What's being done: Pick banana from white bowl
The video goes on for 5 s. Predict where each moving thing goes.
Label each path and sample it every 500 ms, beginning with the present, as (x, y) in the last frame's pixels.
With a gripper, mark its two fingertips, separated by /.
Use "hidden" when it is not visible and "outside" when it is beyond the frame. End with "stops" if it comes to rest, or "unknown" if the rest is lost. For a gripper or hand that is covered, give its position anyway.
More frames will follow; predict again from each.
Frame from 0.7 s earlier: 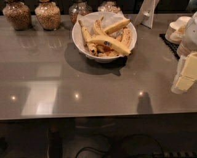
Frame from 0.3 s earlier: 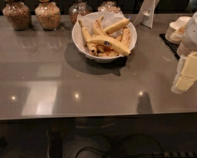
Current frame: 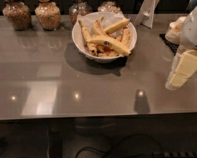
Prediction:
yellow banana with blue sticker: (110, 44) (110, 44) (110, 44) (110, 44) (110, 44) (110, 44) (110, 44) (110, 44) (110, 44) (111, 43) (114, 39)
robot gripper: (175, 86)/(170, 88) (155, 76)/(151, 77) (138, 68)/(135, 68) (125, 62)/(123, 61) (118, 57)/(115, 56) (112, 52)/(111, 48) (110, 48)/(112, 41) (110, 49)/(113, 41) (110, 51)/(113, 42) (111, 49)/(114, 41) (115, 45)/(117, 38)

